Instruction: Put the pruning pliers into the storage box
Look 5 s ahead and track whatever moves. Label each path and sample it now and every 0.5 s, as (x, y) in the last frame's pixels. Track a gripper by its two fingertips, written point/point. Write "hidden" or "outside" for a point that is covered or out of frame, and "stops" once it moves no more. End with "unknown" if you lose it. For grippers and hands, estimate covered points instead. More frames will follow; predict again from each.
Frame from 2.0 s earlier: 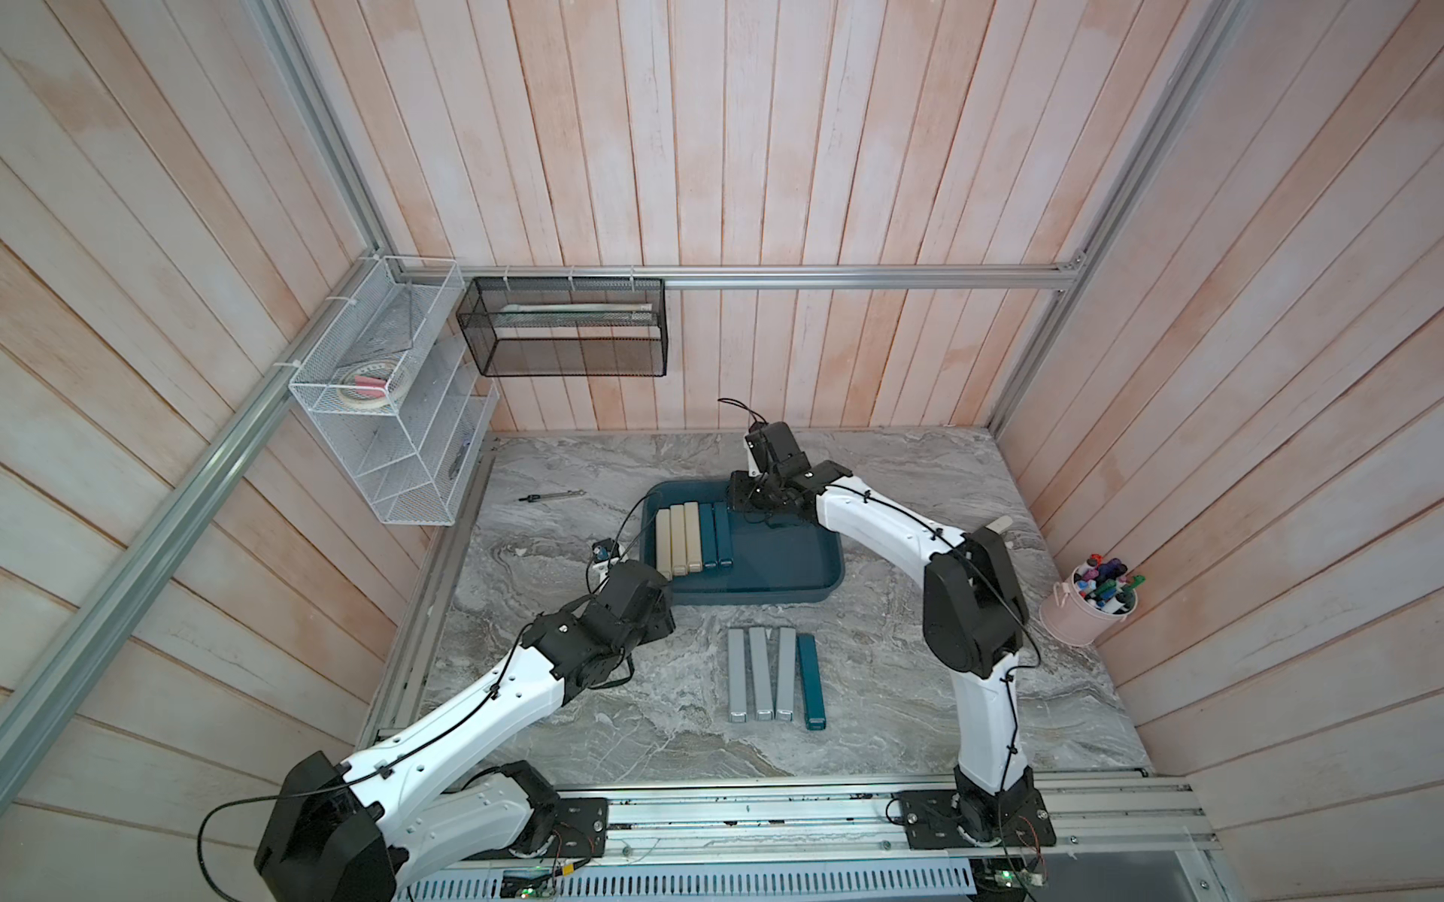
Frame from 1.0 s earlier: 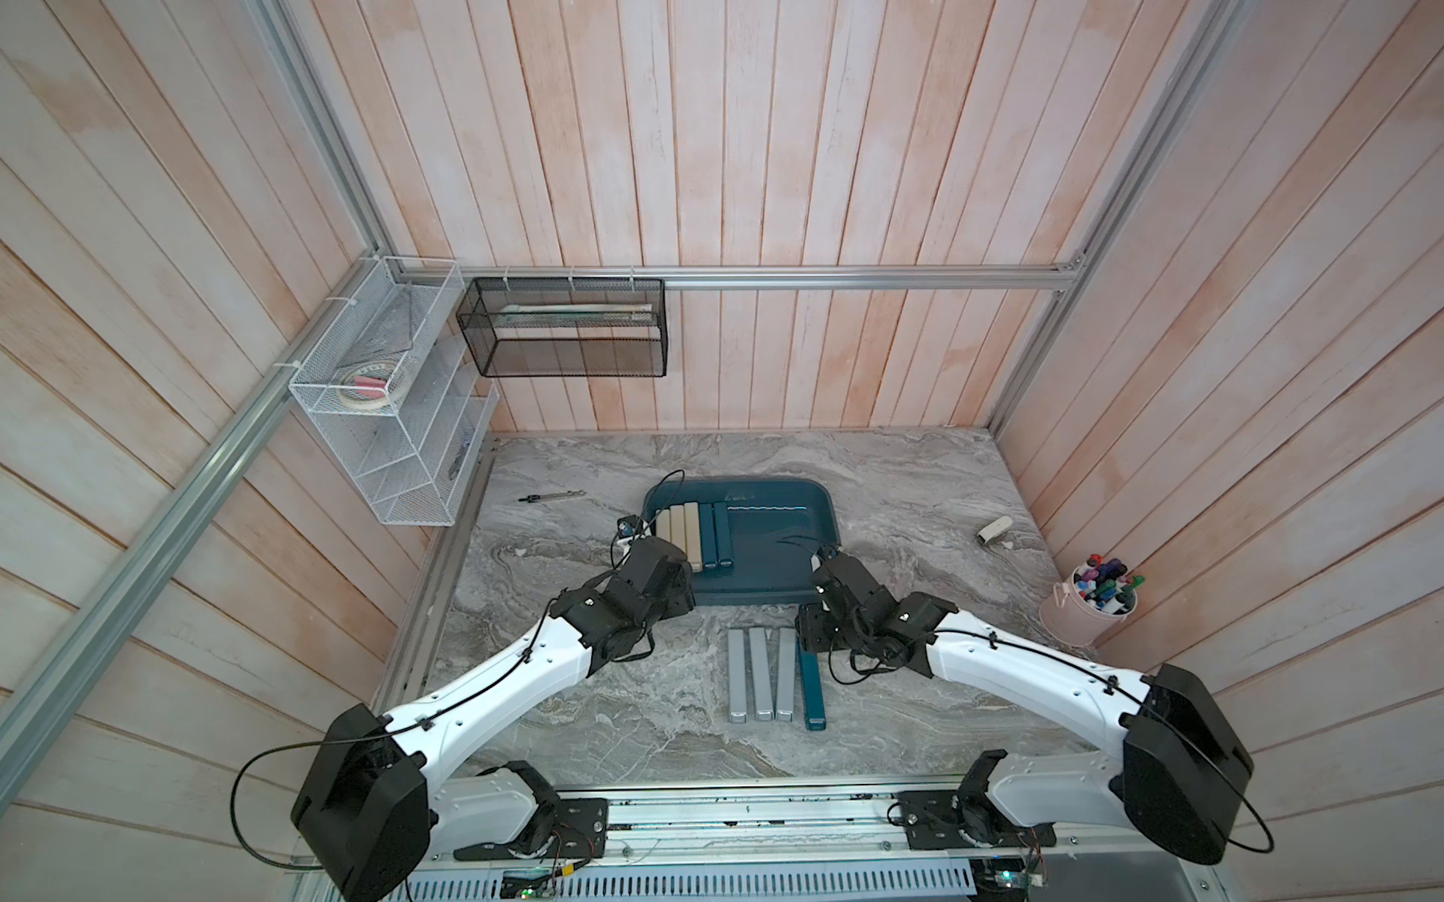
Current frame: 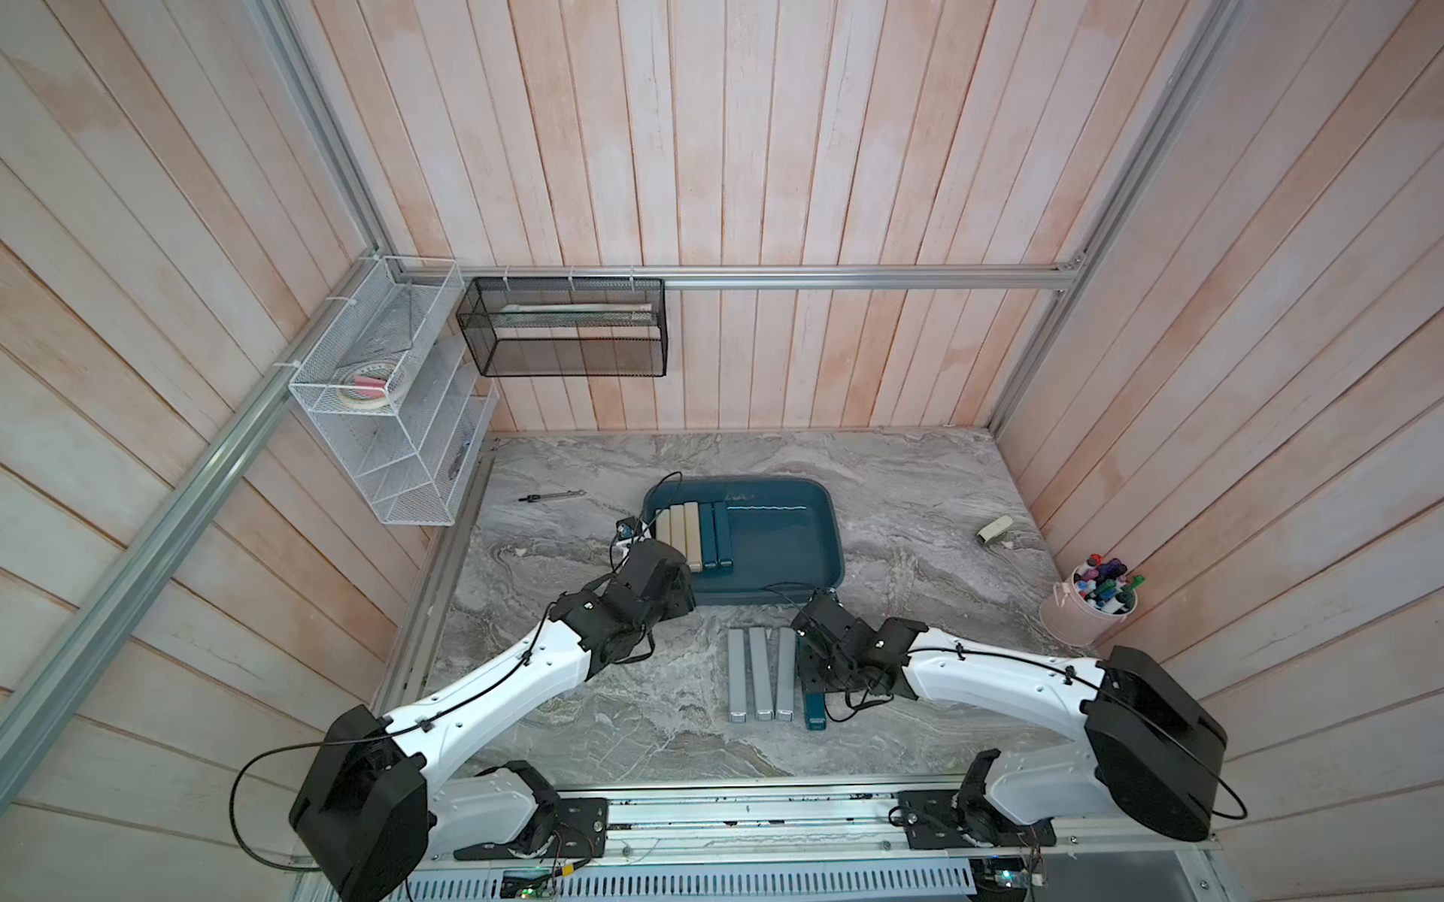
teal bar-shaped pliers case: (810, 681) (816, 681) (812, 649) (808, 570) (785, 538) (753, 528) (741, 523) (732, 525) stops
robot's left gripper: (649, 588)/(686, 578) (649, 587)/(686, 578) (650, 591)/(687, 582) (649, 593)/(686, 583) (644, 594)/(681, 584) (640, 603)/(677, 593) (635, 607)/(672, 596) (633, 610)/(671, 598) (630, 611)/(667, 599) (628, 614)/(666, 603) (640, 592)/(679, 582)
robot's right gripper: (802, 670)/(829, 669) (806, 677)/(825, 676) (805, 662)/(820, 661) (806, 563)/(821, 564) (764, 532)/(777, 532) (743, 528)/(755, 527) (730, 514)/(742, 514) (720, 517)/(732, 517) (718, 514)/(737, 513) (737, 496)/(758, 496) (787, 578)/(816, 580)

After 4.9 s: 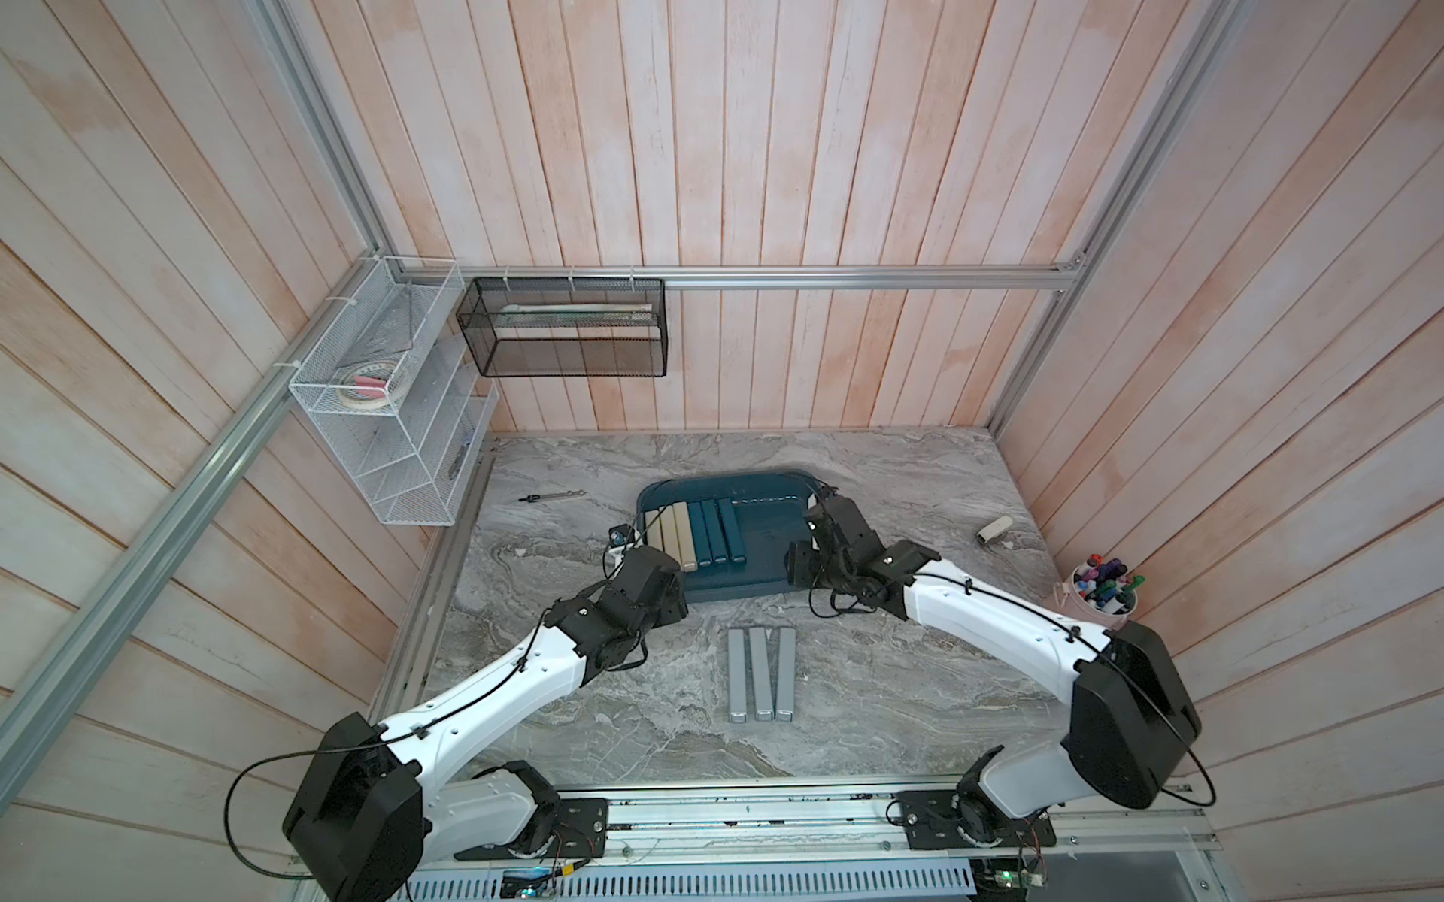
gray bar-shaped pliers case: (785, 672) (785, 672) (785, 672) (794, 674) (792, 624) (784, 561) (774, 518) (762, 525) (751, 523) stops
robot's right gripper: (786, 560)/(814, 561) (785, 638)/(818, 641) (781, 647)/(808, 649) (781, 651)/(795, 652) (768, 617)/(782, 616) (776, 518)/(790, 516) (754, 495)/(766, 493) (747, 507)/(758, 506) (732, 505)/(744, 505) stops

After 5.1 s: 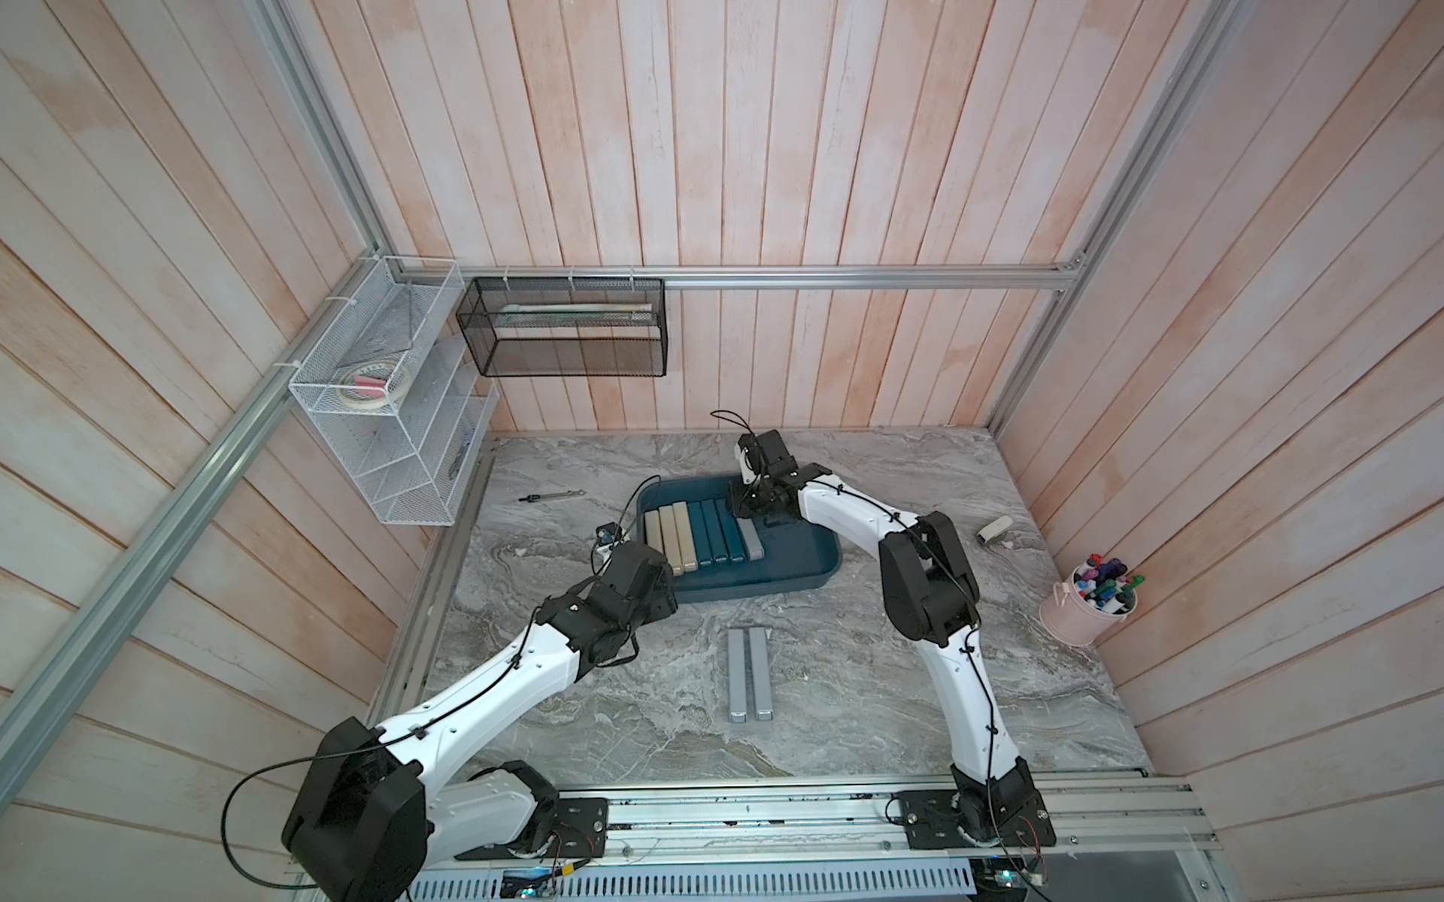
gray bar-shaped pliers case: (760, 672) (760, 672) (760, 672) (760, 672) (760, 672) (761, 672) (764, 672) (774, 658) (787, 578) (785, 528) (776, 524)
robot's right gripper: (724, 503)/(742, 501) (732, 487)/(752, 485) (739, 546)/(767, 538) (742, 637)/(772, 631) (741, 645)/(769, 642) (747, 653)/(770, 651) (753, 655)/(768, 653) (757, 653)/(771, 650) (773, 545)/(786, 543) (772, 510)/(785, 508) (761, 505)/(773, 503)

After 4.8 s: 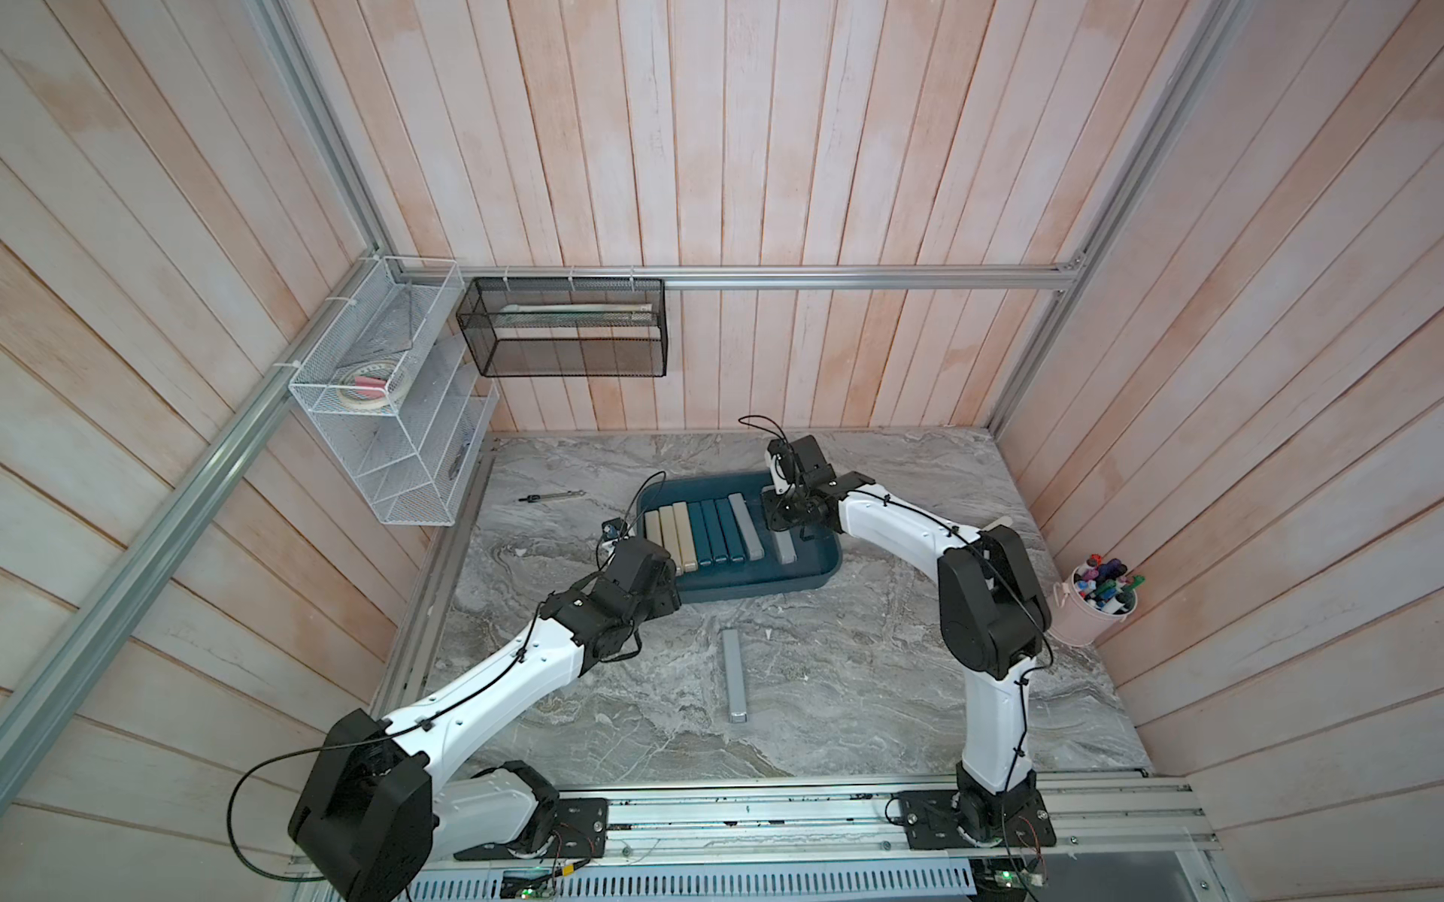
robot's right gripper: (765, 510)/(777, 507) (757, 506)/(769, 503) (747, 499)/(759, 497) (744, 502)/(756, 501) (741, 495)/(759, 494) (748, 481)/(769, 479) (748, 553)/(776, 545) (742, 635)/(772, 629) (726, 653)/(757, 646) (723, 664)/(747, 659) (729, 665)/(743, 661)

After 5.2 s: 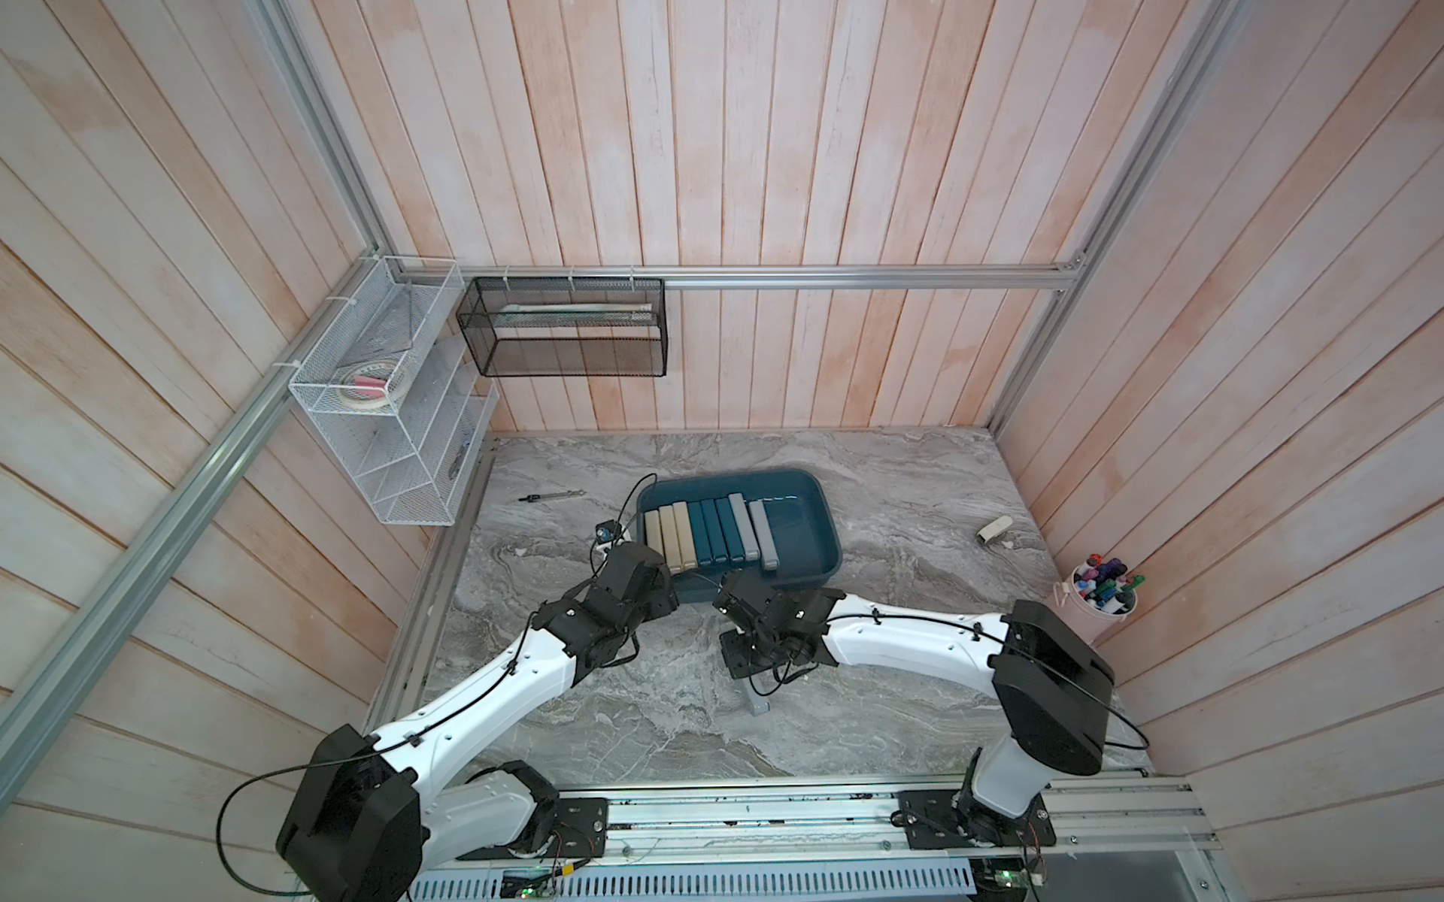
gray bar-shaped pliers case: (747, 667) (763, 573) (794, 495) (794, 510) (791, 519) (781, 518) stops
robot's left gripper: (630, 589)/(668, 578) (626, 588)/(664, 577) (628, 584)/(667, 573) (629, 585)/(667, 573) (629, 587)/(667, 576) (629, 587)/(667, 576) (628, 587)/(667, 576) (630, 589)/(668, 578) (632, 581)/(670, 570) (609, 537)/(664, 522) (583, 546)/(636, 542)
robot's right gripper: (728, 658)/(742, 653) (752, 558)/(766, 554) (781, 479)/(795, 476) (782, 498)/(795, 496) (779, 511)/(791, 509) (768, 505)/(780, 503) (760, 505)/(772, 504) (756, 500)/(773, 498) (766, 462)/(787, 461) (801, 484)/(853, 480) (915, 500)/(972, 511)

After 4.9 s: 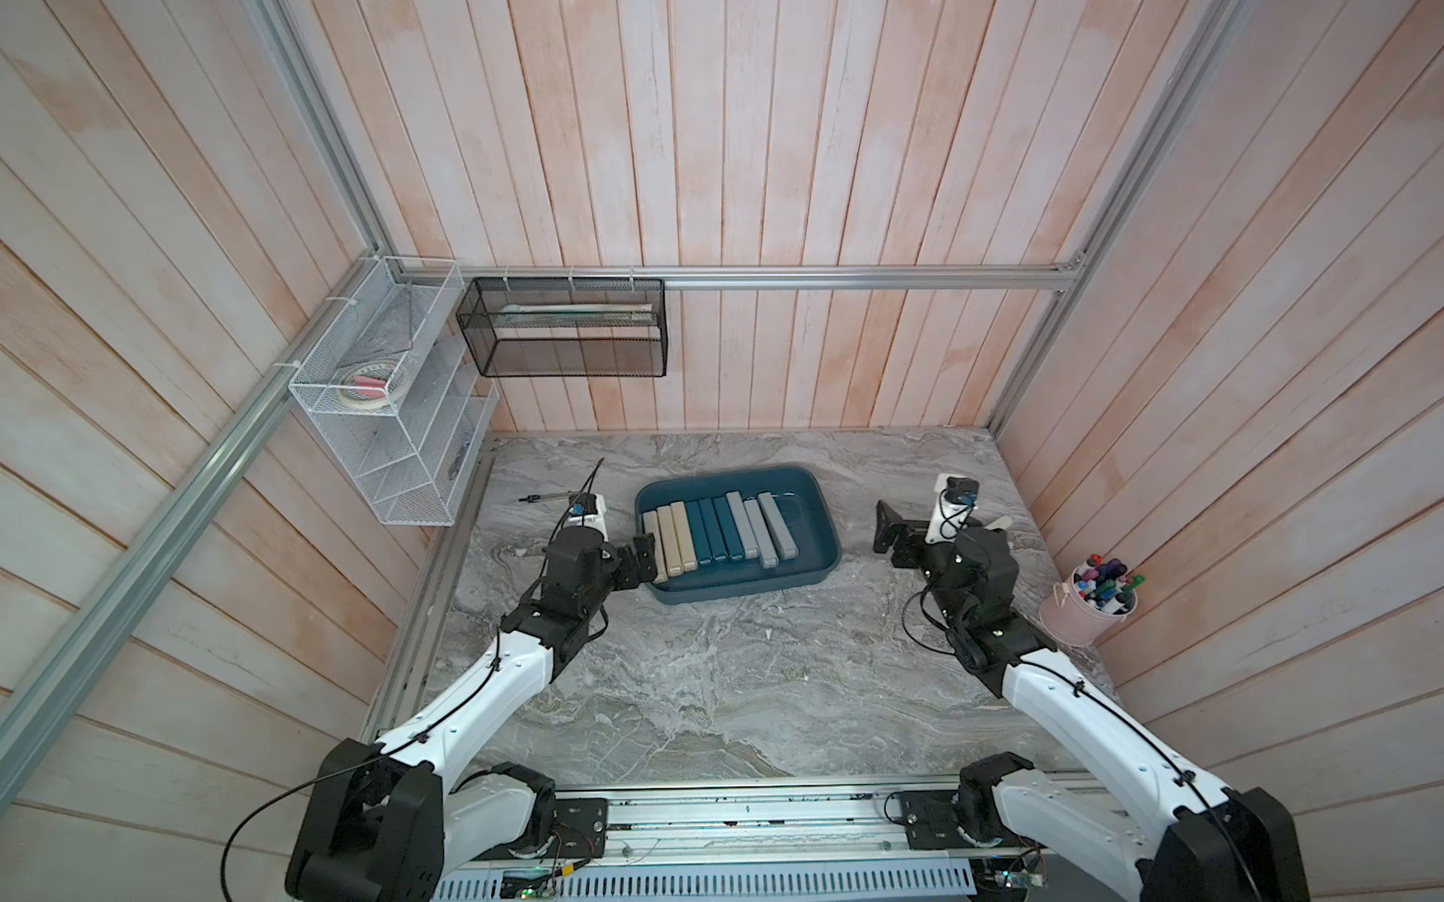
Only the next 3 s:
robot's left gripper: (598, 543)/(651, 537) (539, 536)/(594, 535) stops
robot's right gripper: (881, 503)/(938, 506) (938, 552)/(993, 569) (935, 549)/(990, 562) stops

